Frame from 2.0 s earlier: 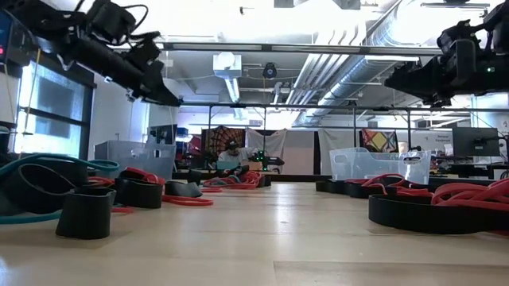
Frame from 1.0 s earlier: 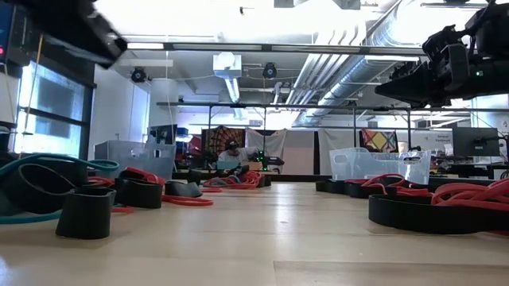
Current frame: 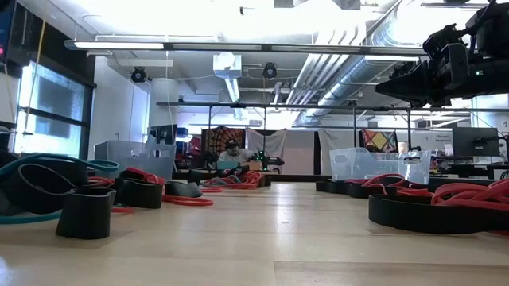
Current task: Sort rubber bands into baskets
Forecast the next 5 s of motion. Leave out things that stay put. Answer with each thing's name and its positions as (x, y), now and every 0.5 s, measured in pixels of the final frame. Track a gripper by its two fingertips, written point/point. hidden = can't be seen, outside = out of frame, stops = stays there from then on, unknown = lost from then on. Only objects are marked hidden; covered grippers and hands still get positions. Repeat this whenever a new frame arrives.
teal rubber band: hidden hidden hidden hidden hidden hidden hidden (140, 84) (133, 113) (133, 140) (134, 156)
robot's left gripper: outside outside outside outside outside outside (18, 79)/(18, 79) (152, 66)/(152, 66) (133, 100)/(133, 100) (136, 133)/(136, 133) (129, 140)/(131, 142)

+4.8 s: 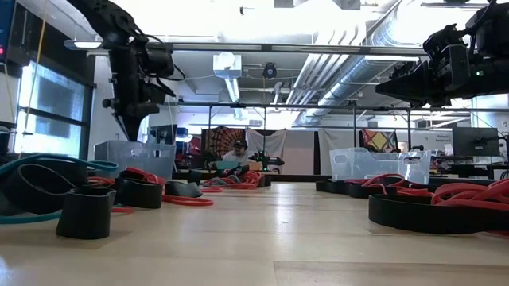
teal rubber band: (221, 181) (221, 181) (221, 181) (221, 181) (221, 181) (221, 181) (221, 181) (221, 181) (220, 179) (216, 150) (205, 123)
red rubber band: (242, 180) (242, 180) (242, 180) (242, 180) (242, 180) (242, 180) (242, 180) (242, 180) (242, 180) (237, 171) (222, 179)
robot's left gripper: (132, 141)/(133, 141) (150, 131)/(153, 131) (177, 101)/(177, 100) (193, 100)/(193, 100) (199, 91)/(199, 91) (203, 83)/(203, 83) (203, 83)/(203, 83) (203, 84)/(203, 84) (202, 78)/(202, 78) (185, 55)/(185, 55) (177, 50)/(177, 50)
robot's right gripper: (376, 89)/(376, 89) (378, 78)/(378, 79) (378, 77)/(378, 77) (370, 68)/(370, 68) (307, 85)/(307, 85) (248, 129)/(252, 130) (230, 162)/(236, 161) (234, 182)/(238, 180) (232, 172)/(232, 172) (214, 126)/(214, 126) (203, 87)/(203, 87)

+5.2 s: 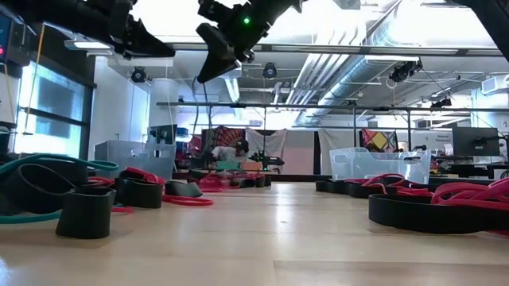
teal rubber band: (200, 113) (191, 112) (189, 110) (183, 113) (165, 119) (137, 139) (138, 154) hidden hidden hidden hidden
robot's left gripper: (175, 54)/(175, 54) (183, 81)/(184, 81) (190, 87)/(191, 88) (188, 81)/(188, 81) (150, 96)/(150, 96) (134, 120)/(134, 120) (143, 132)/(144, 133) (173, 104)/(178, 104) (190, 90)/(195, 87) (191, 94)/(195, 92) (191, 94)/(195, 92)
robot's right gripper: (200, 79)/(200, 79) (196, 77)/(196, 77) (195, 76)/(195, 76) (207, 87)/(212, 86) (230, 103)/(231, 103) (231, 104)/(231, 103) (233, 145)/(233, 145) (237, 138)/(237, 138) (238, 150)/(242, 150) (236, 165)/(240, 164) (235, 167)/(238, 167)

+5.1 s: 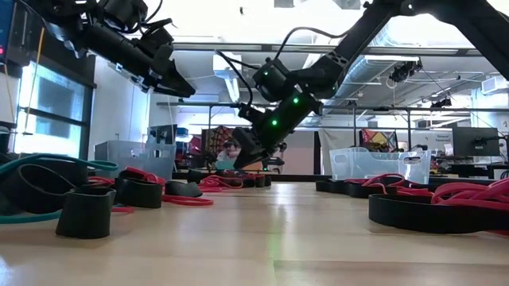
teal rubber band: (232, 172) (232, 172) (232, 172) (232, 172) (232, 172) (234, 151) (227, 122) (220, 119) (212, 116) (204, 114) (180, 123)
robot's left gripper: (191, 94)/(195, 92) (191, 94)/(195, 92) (191, 94)/(195, 92) (192, 93)/(196, 91) (191, 94)/(195, 92) (191, 94)/(195, 92) (195, 91)/(198, 88) (203, 85)/(204, 83) (209, 82)/(210, 83) (204, 90)/(204, 90) (177, 95)/(177, 95)
robot's right gripper: (235, 167)/(238, 167) (236, 169)/(236, 169) (233, 154)/(233, 154) (233, 169)/(239, 168) (233, 167)/(234, 167) (231, 127)/(231, 127) (223, 93)/(223, 93) (213, 83)/(213, 83) (207, 79)/(207, 79) (210, 86)/(212, 86) (219, 99)/(224, 99)

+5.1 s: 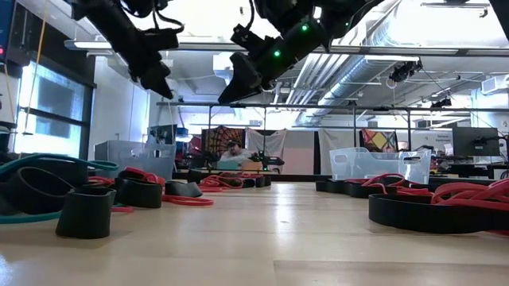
teal rubber band: (175, 125) (139, 139) hidden hidden hidden hidden hidden hidden hidden hidden hidden
teal rubber band: (57, 165) (57, 165) (57, 165) (57, 165) (57, 165) (57, 165) (57, 165) (69, 158) (100, 141) (130, 124) (146, 117)
robot's left gripper: (170, 96)/(170, 96) (139, 116)/(139, 116) (140, 124)/(142, 126) (156, 107)/(159, 110) (143, 83)/(129, 74) (124, 126)/(106, 112) (119, 165)/(105, 151) (112, 168)/(102, 159) (147, 106)/(146, 106) (156, 67)/(156, 67) (147, 84)/(147, 84)
robot's right gripper: (220, 101)/(224, 101) (221, 102)/(225, 102) (224, 108)/(228, 108) (236, 138)/(236, 138) (239, 144)/(239, 144) stops

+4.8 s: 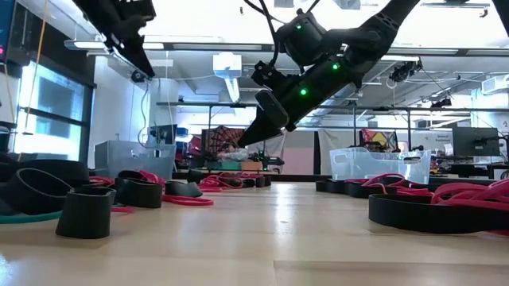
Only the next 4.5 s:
teal rubber band: (149, 114) (143, 123) (141, 139) hidden hidden hidden hidden hidden hidden hidden
robot's left gripper: (153, 76)/(153, 76) (145, 96)/(145, 96) (143, 118)/(143, 118) (139, 128)/(139, 128) (143, 128)/(144, 129) (154, 116)/(154, 116) (132, 91)/(119, 85) (116, 94)/(107, 91) (128, 96)/(128, 95) (130, 95)/(130, 95)
robot's right gripper: (239, 144)/(239, 144) (239, 144)/(239, 144) (239, 144)/(239, 144) (239, 144)/(239, 144) (239, 144)/(239, 144) (239, 144)/(239, 144) (239, 144)/(239, 144) (239, 143)/(239, 143) (224, 142)/(227, 141) (217, 178)/(219, 176)

